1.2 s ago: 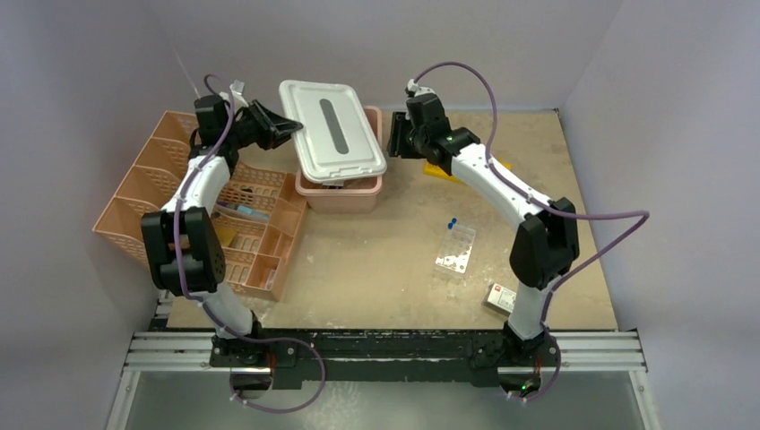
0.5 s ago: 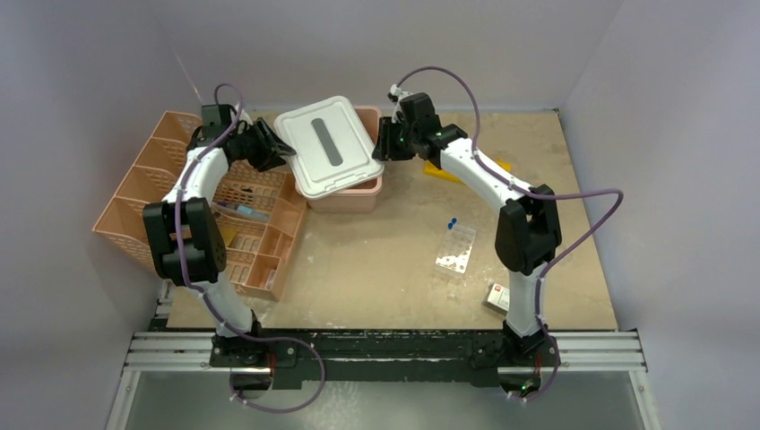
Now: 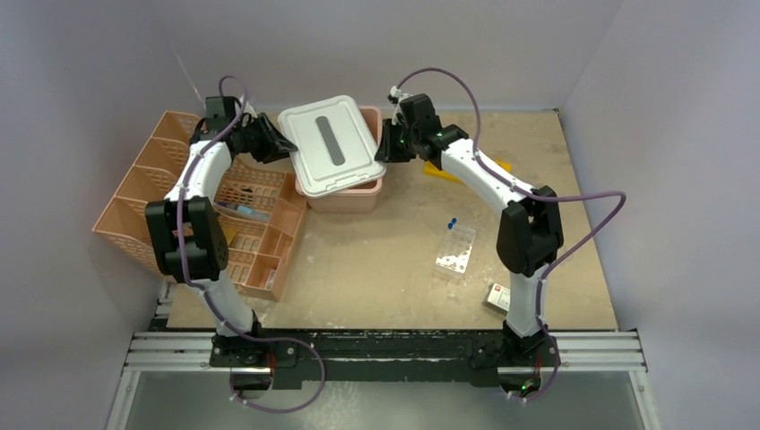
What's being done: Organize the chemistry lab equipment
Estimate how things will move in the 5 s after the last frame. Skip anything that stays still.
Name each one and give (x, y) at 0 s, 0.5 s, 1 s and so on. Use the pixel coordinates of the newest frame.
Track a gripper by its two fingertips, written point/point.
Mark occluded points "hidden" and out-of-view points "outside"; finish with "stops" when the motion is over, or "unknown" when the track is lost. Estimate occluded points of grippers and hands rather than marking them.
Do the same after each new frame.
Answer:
white plastic lid: (331, 144) (337, 143) (340, 139) (337, 139) (338, 139) (342, 143) (344, 147) (345, 151) stops
robot's left gripper: (291, 152)/(296, 148) (297, 144)/(302, 139) (299, 140)/(305, 135) (293, 141)/(307, 134) (297, 142)/(304, 139) (301, 144)/(306, 142) (305, 146)/(310, 144) stops
robot's right gripper: (378, 158)/(383, 158) (379, 175)/(381, 175) (377, 180)/(383, 180) (375, 164)/(388, 164) (371, 161)/(386, 161) (374, 166)/(382, 166) (376, 175)/(391, 176) (378, 178)/(390, 179) (378, 187)/(392, 186) (380, 175)/(397, 175) (383, 144)/(397, 145)

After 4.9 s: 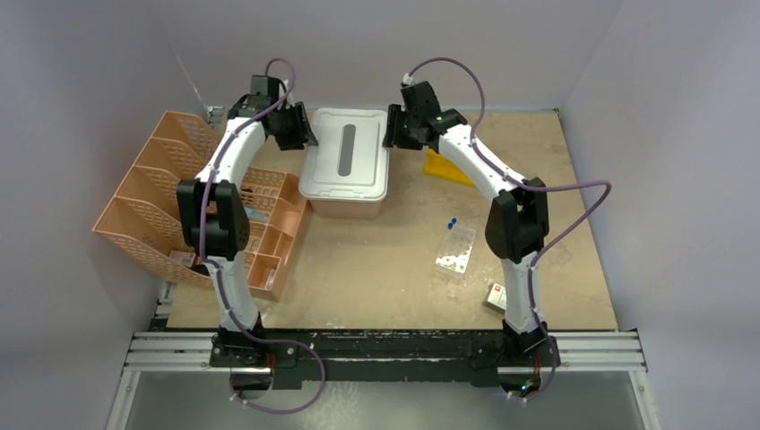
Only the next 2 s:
robot's left gripper: (303, 147)/(315, 144) (302, 141)/(314, 137) (253, 120)/(277, 112) (223, 155)/(255, 142) (209, 175)/(244, 160)
robot's right gripper: (384, 145)/(399, 146) (384, 142)/(399, 142) (433, 135)/(458, 134) (511, 164)/(556, 172) (533, 165)/(581, 176)

